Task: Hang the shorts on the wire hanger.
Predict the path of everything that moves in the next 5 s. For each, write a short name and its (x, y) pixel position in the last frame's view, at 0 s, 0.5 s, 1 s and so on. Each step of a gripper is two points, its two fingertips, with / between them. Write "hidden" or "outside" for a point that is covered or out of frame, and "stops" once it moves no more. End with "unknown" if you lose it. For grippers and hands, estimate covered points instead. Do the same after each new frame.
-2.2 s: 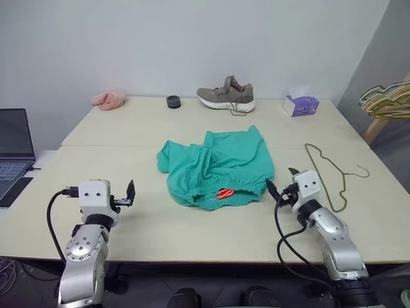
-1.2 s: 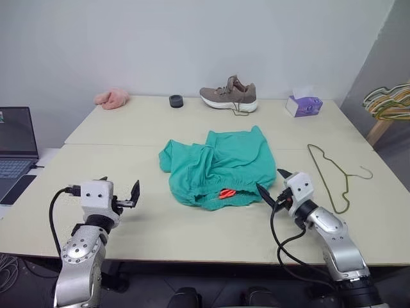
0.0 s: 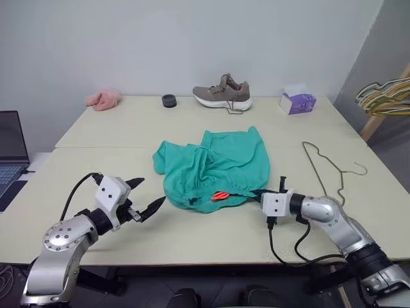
teal shorts: (215, 170) (226, 166) (236, 164) (239, 164) (239, 162) (237, 159) (232, 162) (231, 165) (235, 158) (220, 130) (173, 74)
green wire hanger: (332, 174) (330, 173) (327, 172) (328, 172) (329, 172) (328, 172) (318, 167) (308, 163) (310, 163) stops
left gripper: (145, 178)/(166, 196) (150, 180)/(170, 199) (153, 180)/(172, 198) (154, 179)/(173, 198) (155, 177)/(174, 195) (165, 164)/(183, 184) (184, 156)/(197, 177) (192, 184)/(195, 190) (196, 162)/(196, 165) (178, 123)/(179, 126) (131, 78)/(133, 82)
right gripper: (249, 196)/(250, 191) (265, 203)/(262, 190) (272, 219)/(264, 194) (257, 214)/(252, 191) (252, 196)/(250, 186) (256, 174)/(255, 170) (257, 172)/(256, 166) (259, 176)/(259, 170) (265, 147)/(265, 142) (260, 116)/(260, 112) (236, 92)/(236, 88)

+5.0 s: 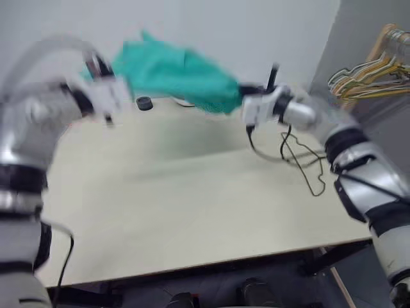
teal shorts: (173, 74) (189, 148) (196, 174) (202, 200) (197, 203) (192, 205) (189, 207) stops
green wire hanger: (312, 162) (312, 163) (317, 167) (323, 171) (319, 169) (310, 165) (305, 164) (303, 165) (282, 146) (236, 156) (208, 161)
left gripper: (131, 78)/(133, 82) (157, 167)/(158, 176) (160, 198)/(162, 214) (164, 229)/(165, 252) (179, 187)/(184, 209) (188, 165)/(196, 189) (193, 152)/(202, 179) (191, 151)/(200, 178) (168, 133)/(182, 155) (173, 162)/(182, 183) (178, 186)/(183, 199)
right gripper: (236, 92)/(236, 88) (243, 155)/(240, 143) (256, 190)/(250, 169) (269, 225)/(260, 194) (282, 197)/(280, 175) (297, 184)/(296, 172) (307, 178)/(307, 174) (307, 180)/(308, 178) (299, 160)/(300, 157) (263, 155)/(264, 153) (240, 152)/(240, 150)

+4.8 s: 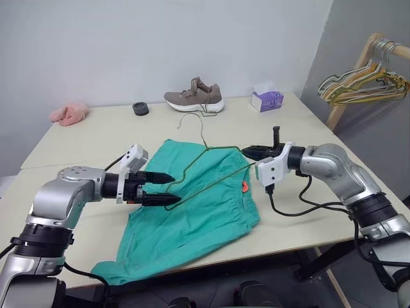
green wire hanger: (209, 162) (206, 161) (210, 165) (213, 173) (217, 184) (224, 191) (246, 194) (285, 188) (295, 190) (294, 191) (292, 192)
left gripper: (176, 180)/(182, 199) (181, 194)/(184, 200) (181, 196)/(182, 199) (180, 199)/(181, 202) (181, 203)/(181, 206) (180, 200)/(181, 205) (166, 176)/(172, 191) (150, 175)/(163, 192) (151, 171)/(163, 190) (152, 174)/(164, 193) (153, 176)/(165, 196)
right gripper: (242, 153)/(242, 150) (239, 152)/(239, 150) (240, 166)/(237, 148) (246, 181)/(243, 163) (246, 192)/(245, 183) (250, 200)/(250, 197) (270, 209)/(270, 207) (294, 219)/(295, 216) (299, 221)/(300, 219) (298, 223)/(299, 221) (298, 225)/(298, 223)

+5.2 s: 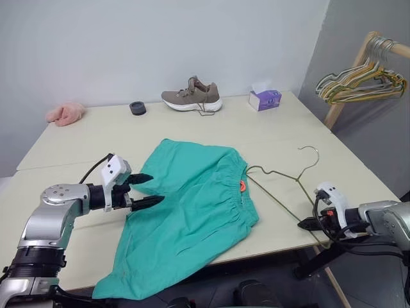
teal shorts: (184, 214) (184, 214) (182, 215) (179, 215) (175, 216) (172, 217) (169, 220) (167, 224) (166, 226) stops
green wire hanger: (291, 192) (284, 189) (277, 187) (261, 182) (242, 176) (222, 169) (212, 172) (210, 174) (206, 171) (203, 159) (201, 153)
left gripper: (154, 177)/(165, 197) (155, 179)/(166, 200) (155, 180)/(166, 202) (155, 174)/(166, 196) (156, 156)/(166, 181) (157, 139)/(166, 165) (166, 153)/(172, 173) (174, 176)/(176, 183) (177, 185)/(177, 188) (174, 180)/(174, 182) (173, 176)/(173, 178)
right gripper: (297, 226)/(298, 223) (288, 223)/(288, 220) (278, 220)/(279, 217) (265, 214)/(265, 212) (253, 205)/(254, 202) (242, 195)/(242, 193) (237, 192)/(238, 189) (236, 191)/(236, 186) (238, 202)/(241, 187) (228, 216)/(239, 199) (222, 217)/(230, 207)

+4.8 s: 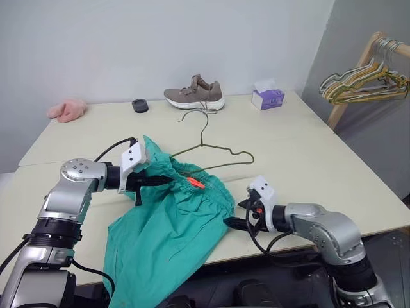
teal shorts: (163, 226) (170, 223) (200, 219) (200, 223) (199, 226) (200, 227) (202, 228) (204, 228) (205, 227) (225, 220) (277, 212)
green wire hanger: (202, 155) (199, 149) (197, 144) (195, 157) (192, 167) (195, 177) (201, 182) (207, 184) (212, 182) (249, 177) (325, 175)
left gripper: (174, 178)/(174, 180) (172, 175)/(172, 177) (169, 176)/(169, 178) (161, 181)/(161, 184) (155, 187)/(155, 189) (158, 193)/(158, 195) (166, 200)/(166, 203) (172, 201)/(172, 203) (167, 189)/(169, 196) (169, 166)/(175, 183) (199, 156)/(208, 179)
right gripper: (223, 221)/(238, 204) (226, 206)/(228, 203) (248, 179)/(249, 176) (249, 183)/(250, 181) (250, 186)/(250, 184) (250, 191)/(253, 182) (250, 198)/(255, 178) (235, 205)/(241, 191) (237, 203)/(238, 200) (265, 206)/(267, 203) (323, 209)/(324, 207)

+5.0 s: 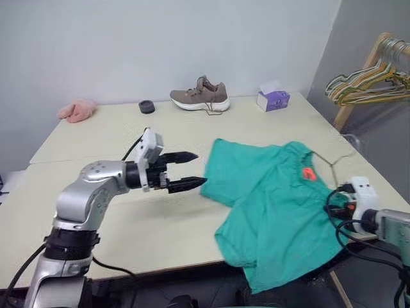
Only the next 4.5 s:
teal shorts: (277, 212) (369, 187) (398, 189) (398, 188) (398, 187) (398, 182) (398, 184) (398, 184) (397, 200) (397, 199)
left gripper: (199, 156)/(208, 179) (232, 140)/(241, 170) (244, 138)/(252, 171) (245, 137)/(252, 170) (245, 137)/(252, 170) (247, 137)/(253, 173) (249, 125)/(253, 163) (252, 110)/(257, 148) (248, 112)/(254, 149) (211, 125)/(224, 151)

